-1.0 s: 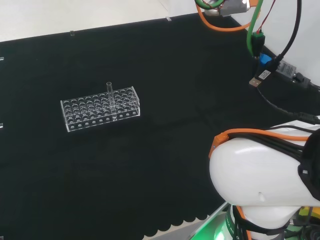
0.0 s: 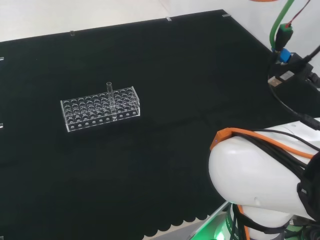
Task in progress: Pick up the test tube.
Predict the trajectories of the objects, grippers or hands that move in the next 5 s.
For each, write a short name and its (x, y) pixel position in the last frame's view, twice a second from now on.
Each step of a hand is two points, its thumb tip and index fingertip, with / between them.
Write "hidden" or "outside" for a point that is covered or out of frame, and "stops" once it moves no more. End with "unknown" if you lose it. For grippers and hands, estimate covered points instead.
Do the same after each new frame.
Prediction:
black and white robot hand: outside outside outside outside (164, 4)/(167, 0) (151, 14)/(154, 0) (141, 30)/(142, 11) (131, 43)/(130, 26) (121, 50)/(120, 34) (110, 62)/(108, 47) (107, 73)/(105, 59)

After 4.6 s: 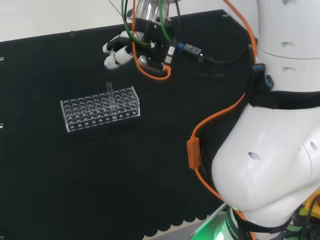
black and white robot hand: (107, 64)/(106, 50) (106, 75)/(105, 61) (106, 85)/(104, 73) (106, 89)/(103, 76) (105, 94)/(102, 82) (108, 97)/(103, 84) (107, 95)/(103, 84) (107, 94)/(103, 85) (106, 92)/(103, 85) (106, 90)/(103, 83) (106, 87)/(103, 80)

